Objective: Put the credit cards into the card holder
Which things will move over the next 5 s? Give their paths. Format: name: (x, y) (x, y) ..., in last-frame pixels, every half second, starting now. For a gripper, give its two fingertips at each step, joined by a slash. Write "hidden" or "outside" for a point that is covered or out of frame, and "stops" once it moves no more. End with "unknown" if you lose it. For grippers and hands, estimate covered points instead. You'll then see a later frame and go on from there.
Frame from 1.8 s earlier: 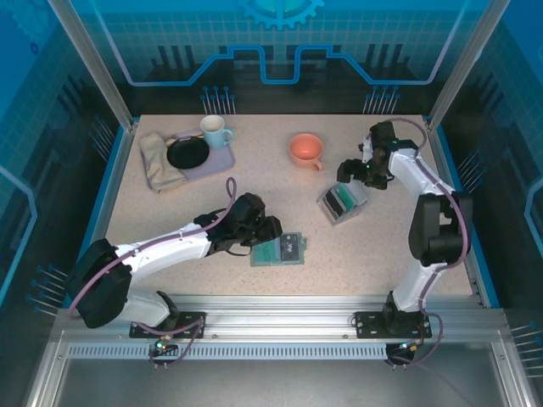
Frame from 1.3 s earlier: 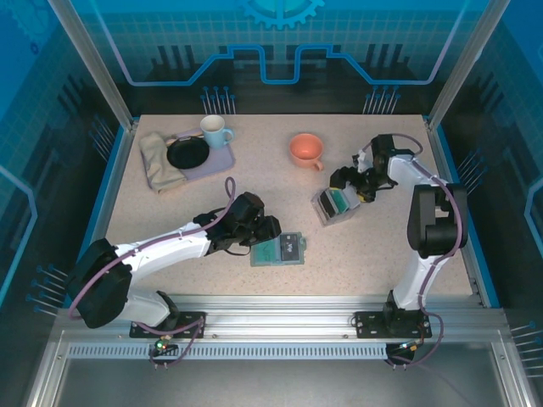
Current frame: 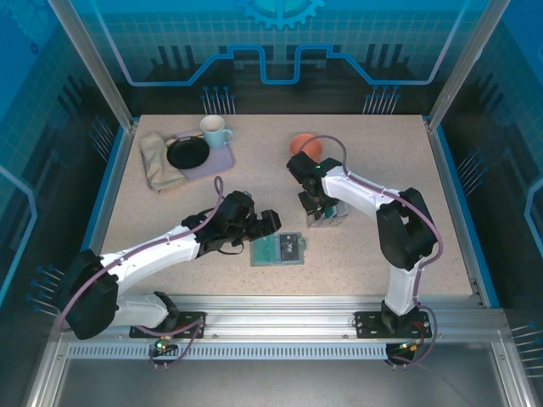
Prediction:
black credit card: (317, 209) (318, 209) (322, 209) (315, 202) (301, 198) (290, 198) (288, 196) (289, 199) (295, 214) (291, 236) (293, 239)
robot's left gripper: (251, 232)/(276, 223) (247, 232)/(272, 222) (246, 233)/(271, 222) (246, 233)/(271, 223) (261, 224)/(276, 210) (281, 208)/(286, 200) (283, 198)/(283, 198) (283, 200)/(284, 200) (261, 223)/(272, 213) (240, 241)/(258, 229) (239, 247)/(257, 238)
robot's right gripper: (314, 208)/(326, 203) (316, 208)/(327, 202) (322, 204)/(325, 202) (324, 199)/(325, 199) (311, 199)/(311, 199) (298, 196)/(298, 197) (297, 196)/(298, 197) (296, 198)/(297, 199) (300, 214)/(301, 214) (291, 239)/(292, 239) (301, 239)/(301, 239)

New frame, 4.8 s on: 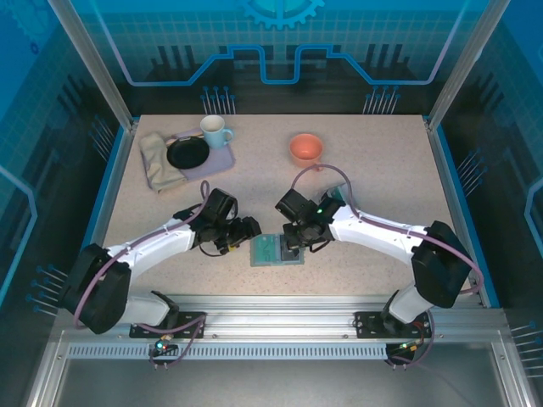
black credit card: (291, 238) (295, 240) (300, 242) (299, 242) (288, 240) (284, 241) (286, 245) (280, 246) (274, 247) (270, 248) (270, 248)
robot's left gripper: (239, 245)/(258, 234) (243, 249)/(260, 241) (246, 251)/(262, 244) (251, 252)/(265, 246) (253, 252)/(264, 247) (242, 246)/(260, 238) (245, 251)/(260, 245) (249, 253)/(257, 250) (252, 251)/(258, 249) (252, 251)/(259, 249) (249, 250)/(261, 245)
robot's right gripper: (296, 239)/(296, 239) (304, 243)/(305, 243) (304, 242)/(305, 242) (301, 242)/(302, 242) (294, 239)/(295, 239) (283, 240)/(284, 240) (291, 242)/(291, 243) (286, 245)/(286, 245) (279, 247)/(280, 248) (275, 248)/(279, 250) (289, 243)/(296, 244)

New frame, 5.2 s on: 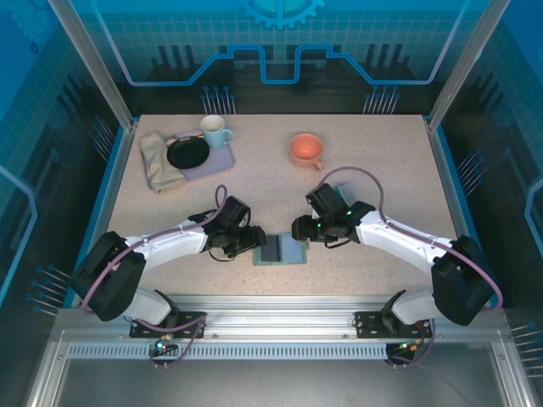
green card holder wallet: (280, 248) (280, 248) (283, 247) (287, 247) (292, 248) (300, 248) stops
robot's left gripper: (245, 249)/(262, 242) (249, 252)/(266, 243) (255, 250)/(268, 243) (264, 239)/(273, 232) (282, 235)/(290, 230) (295, 245)/(305, 240) (301, 249)/(310, 245) (299, 247)/(307, 243) (279, 245)/(292, 240) (281, 249)/(293, 246) (281, 250)/(293, 247)
robot's right gripper: (296, 233)/(312, 234) (296, 244)/(315, 242) (300, 246)/(309, 245) (303, 247)/(308, 246) (306, 246)/(308, 246) (316, 245)/(320, 246) (316, 247)/(320, 248) (312, 248)/(315, 249) (310, 247)/(314, 248) (312, 247)/(319, 249) (317, 243)/(325, 245)

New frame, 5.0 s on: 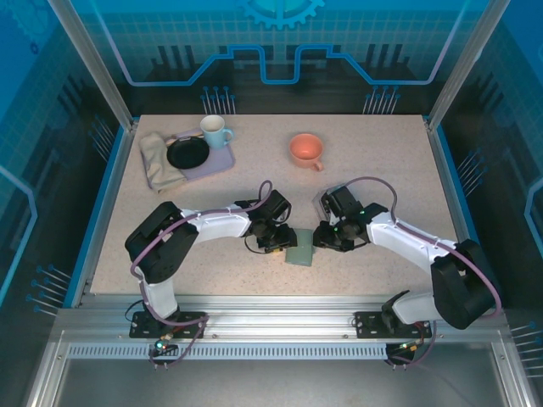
robot's right gripper: (317, 243)/(325, 245) (304, 237)/(319, 238) (316, 244)/(326, 243) (319, 244)/(326, 244) (321, 246)/(327, 246) (321, 246)/(327, 245) (322, 245)/(328, 245) (322, 245)/(325, 245) (312, 241)/(312, 241) (305, 242)/(305, 242) (306, 242)/(307, 242)

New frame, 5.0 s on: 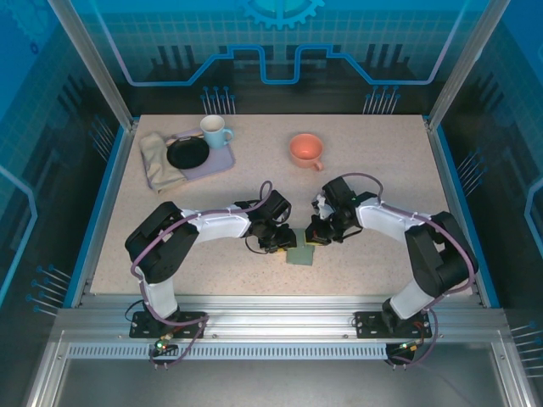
robot's left gripper: (286, 249)/(293, 248) (286, 249)/(293, 248) (286, 249)/(293, 248) (286, 249)/(293, 248) (286, 250)/(293, 248) (278, 247)/(286, 245) (262, 233)/(272, 230) (200, 210)/(229, 199) (159, 209)/(188, 196) (156, 204)/(186, 194) (164, 193)/(193, 188)
robot's right gripper: (306, 242)/(307, 242) (305, 242)/(306, 242) (303, 244)/(304, 244) (303, 244)/(303, 244) (302, 245)/(303, 245) (297, 242)/(305, 242) (328, 204)/(356, 204) (368, 211)/(398, 212) (361, 195)/(389, 193) (353, 194)/(380, 190) (346, 196)/(375, 190)

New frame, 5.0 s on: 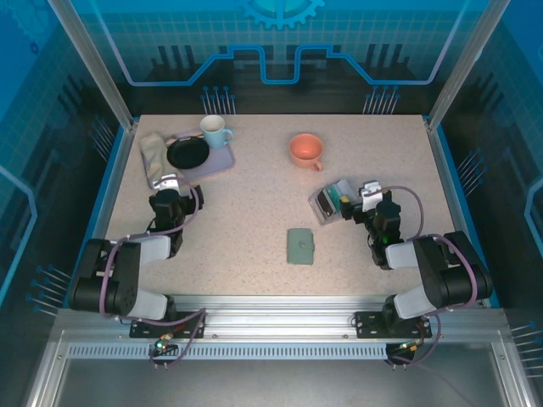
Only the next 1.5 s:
robot's right gripper: (346, 196)/(375, 190) (354, 187)/(384, 185) stops

